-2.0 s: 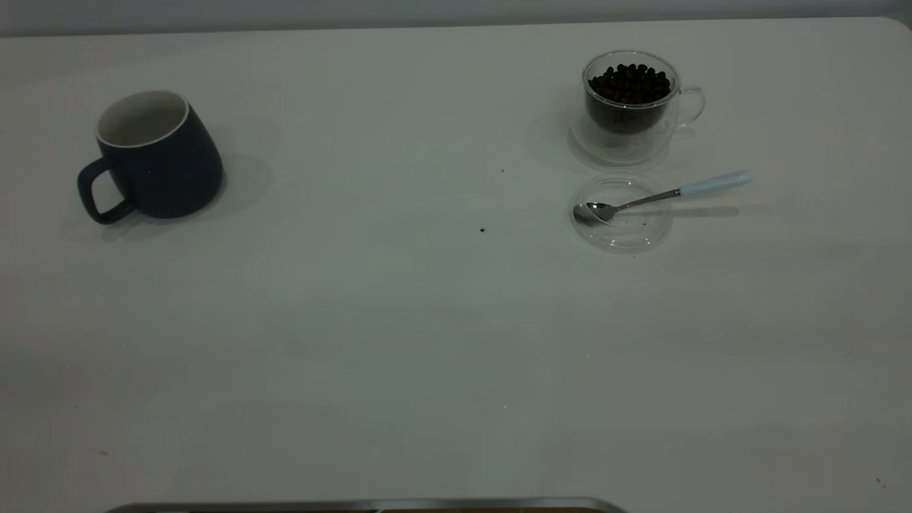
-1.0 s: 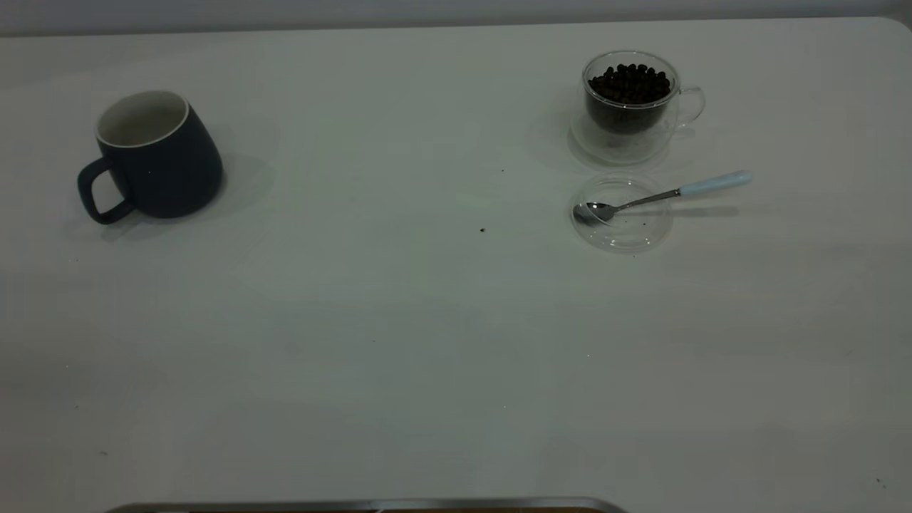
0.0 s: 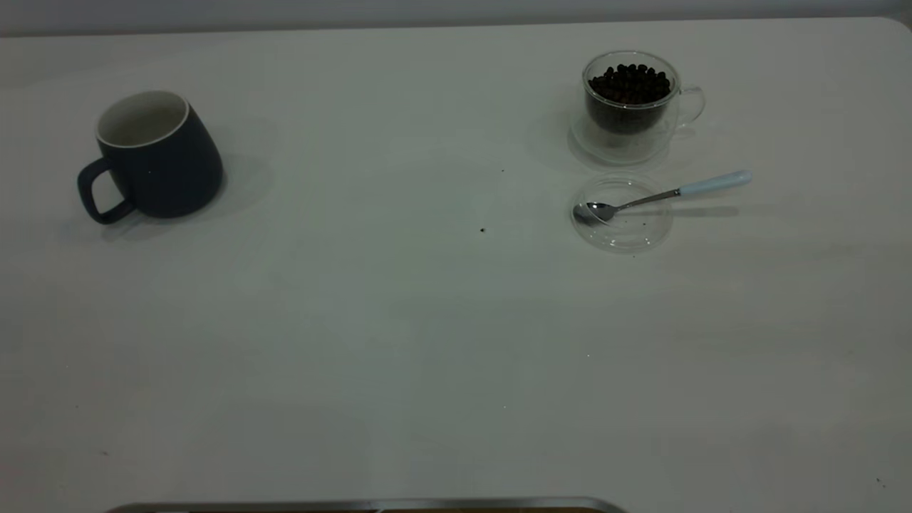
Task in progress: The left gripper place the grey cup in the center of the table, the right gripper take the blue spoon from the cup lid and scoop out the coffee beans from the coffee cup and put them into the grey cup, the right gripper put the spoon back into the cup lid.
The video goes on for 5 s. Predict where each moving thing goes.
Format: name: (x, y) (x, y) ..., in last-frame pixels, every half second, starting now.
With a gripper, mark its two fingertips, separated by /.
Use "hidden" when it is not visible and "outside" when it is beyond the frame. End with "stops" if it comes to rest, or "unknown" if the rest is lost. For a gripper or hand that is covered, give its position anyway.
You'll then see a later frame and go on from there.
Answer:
dark grey mug: (154, 157) (154, 157) (154, 157) (154, 157) (154, 157) (154, 157) (163, 154) (190, 151) (245, 149) (348, 147) (399, 149)
robot's left gripper: outside outside outside outside outside (47, 74)/(63, 112) (99, 108)/(100, 148) (138, 115)/(135, 156) (199, 114)/(193, 155) (300, 105)/(298, 148) (354, 108)/(355, 151)

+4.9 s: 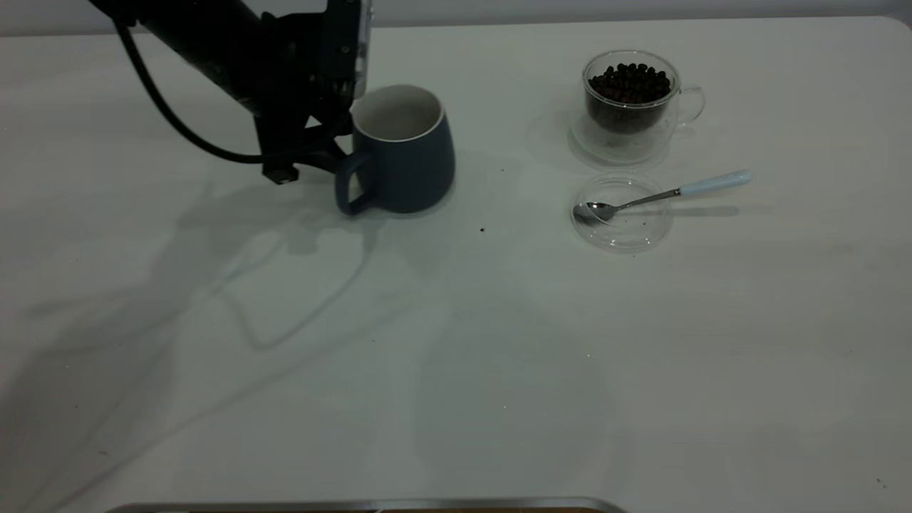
robot's left gripper: (348, 113)/(347, 156) (355, 107)/(358, 149) outside outside outside outside outside outside outside stops

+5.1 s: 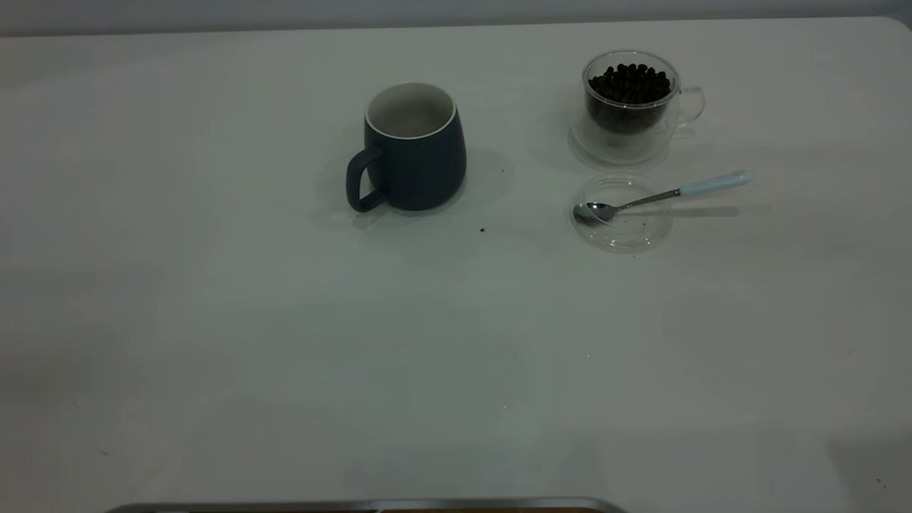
robot's right gripper: outside (896, 87)/outside (810, 117)/(878, 125) (881, 146)/outside (807, 123)/(844, 147) (751, 165)/(777, 193) (720, 192)/(739, 223) (674, 200)/(693, 231) (671, 205)/(688, 234) (671, 202)/(688, 231) (677, 215)/(682, 224)

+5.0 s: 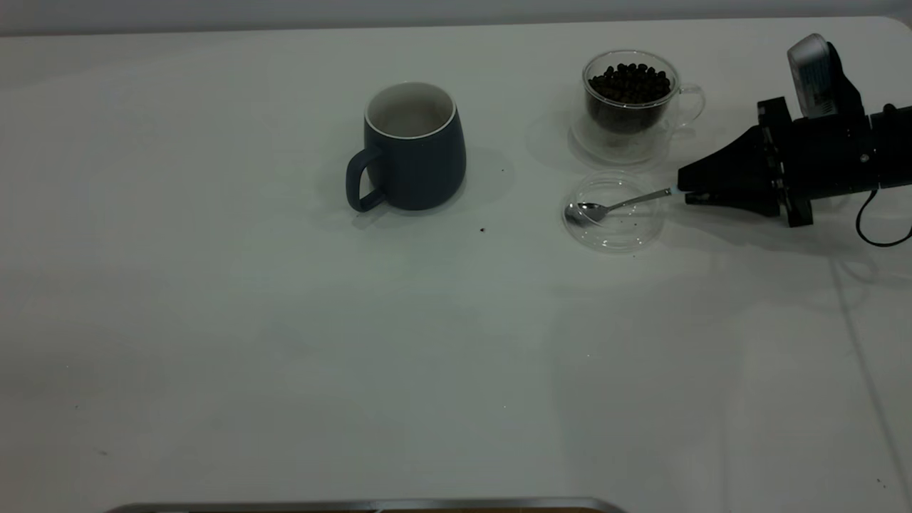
blue-handled spoon: (651, 198) (662, 159) (673, 119) (684, 80) (691, 56) (696, 66) (699, 74) (704, 74) (714, 69) (720, 65) (716, 48)
robot's right gripper: (677, 215)/(683, 226) (677, 209)/(679, 215) (698, 175)/(701, 181) (719, 92)/(721, 98) (730, 30)/(734, 36) (724, 80)/(728, 86) (721, 89)/(725, 96) (721, 89)/(725, 96) (737, 83)/(741, 90) (741, 89)/(744, 97) (746, 79)/(747, 87)

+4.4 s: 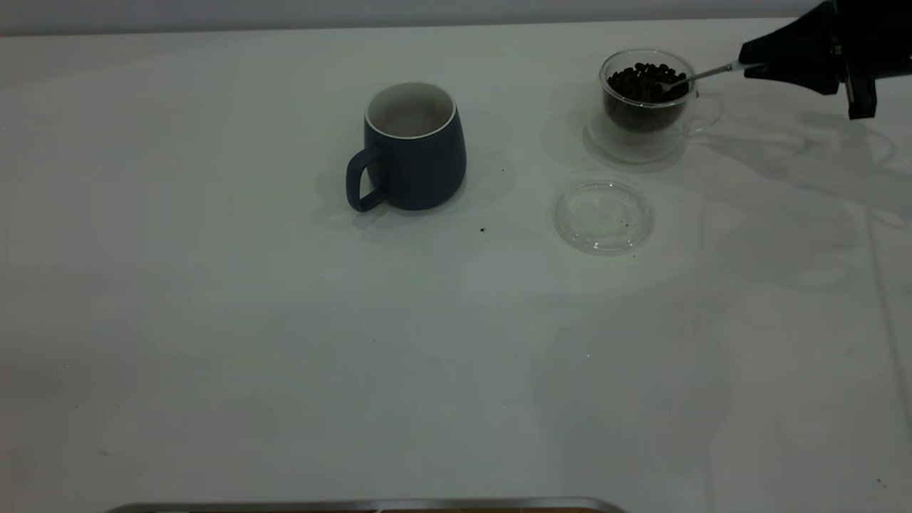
blue-handled spoon: (721, 70) (717, 52) (713, 35) (708, 18) (580, 21) (483, 47) (482, 64) (480, 59) (455, 7) hidden hidden
robot's right gripper: (742, 88)/(745, 95) (737, 83)/(739, 91) (766, 71)/(767, 79) (744, 36)/(745, 45) (612, 38)/(613, 48) (511, 61)/(514, 70) (504, 75)/(508, 81) (501, 69)/(505, 71) outside outside (701, 91)/(707, 96)

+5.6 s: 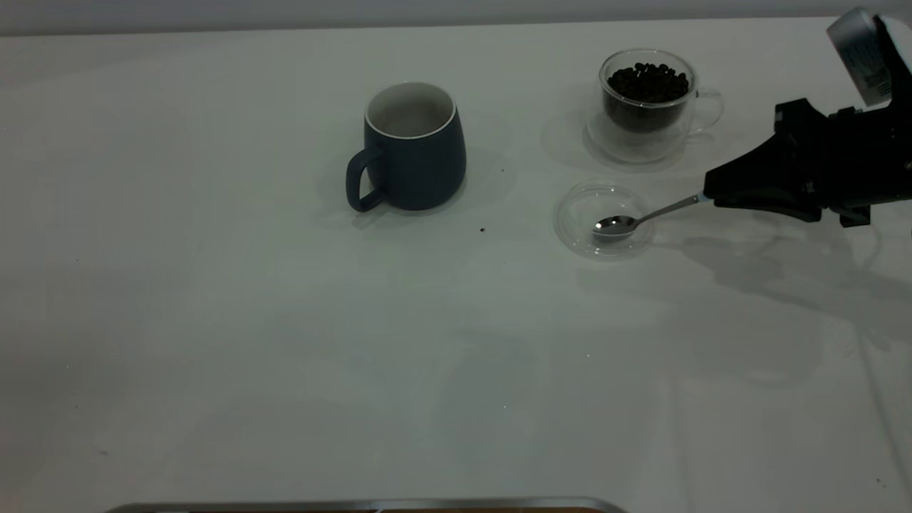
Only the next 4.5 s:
blue-handled spoon: (680, 205) (661, 202) (643, 201) (637, 207) stops
robot's right gripper: (705, 222)/(710, 227) (690, 211)/(695, 216) (658, 221)/(663, 226) (655, 229)/(682, 249) (681, 207)/(720, 224) (733, 119)/(779, 132) outside outside outside outside

